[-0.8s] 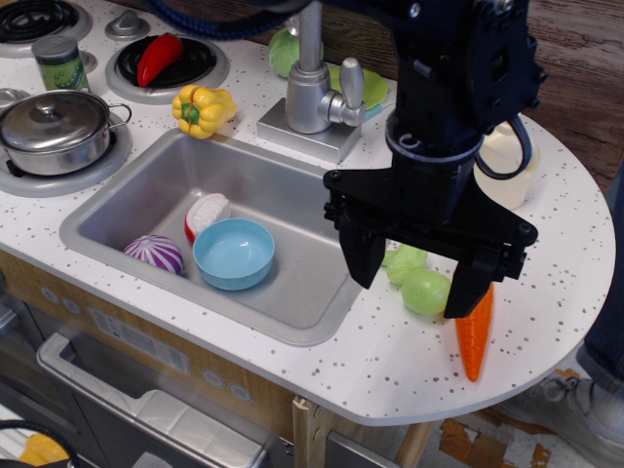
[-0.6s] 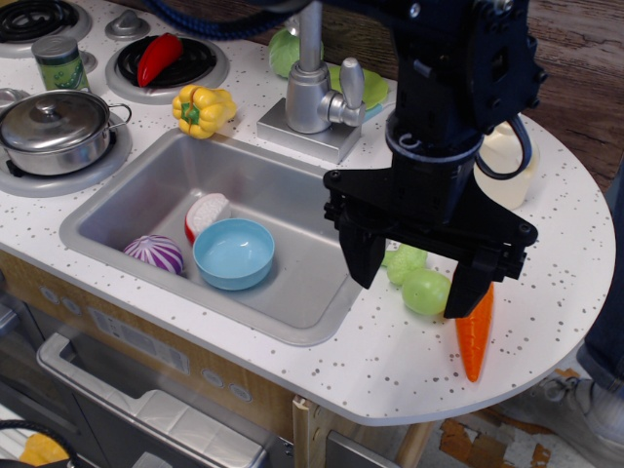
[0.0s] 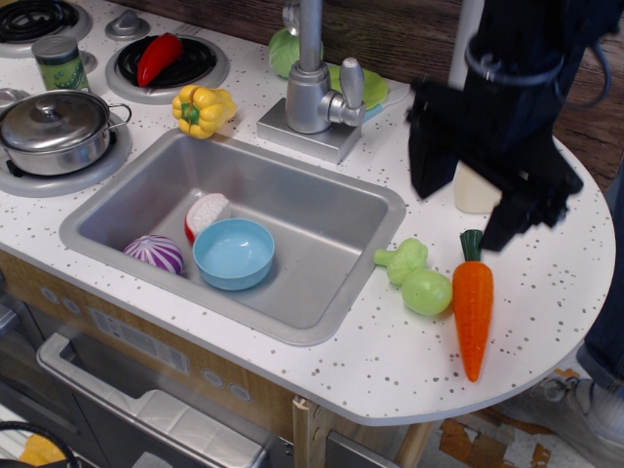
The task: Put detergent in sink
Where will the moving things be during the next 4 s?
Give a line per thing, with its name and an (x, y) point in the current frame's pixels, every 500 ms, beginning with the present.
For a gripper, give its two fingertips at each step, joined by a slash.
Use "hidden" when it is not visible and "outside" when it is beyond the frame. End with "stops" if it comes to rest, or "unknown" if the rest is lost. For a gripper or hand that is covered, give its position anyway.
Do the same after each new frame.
cream detergent bottle: (495, 170) (495, 170) (495, 170) (495, 170) (495, 172) (436, 167) (377, 163) (350, 187) (342, 230)
black robot gripper: (423, 196)/(490, 250) (470, 118)/(507, 176) (496, 83)/(522, 134) (488, 105)/(510, 154) (485, 144)/(500, 181) (427, 139)/(441, 176) (370, 133)/(382, 170) (342, 163)/(354, 198) (335, 218)/(345, 250)

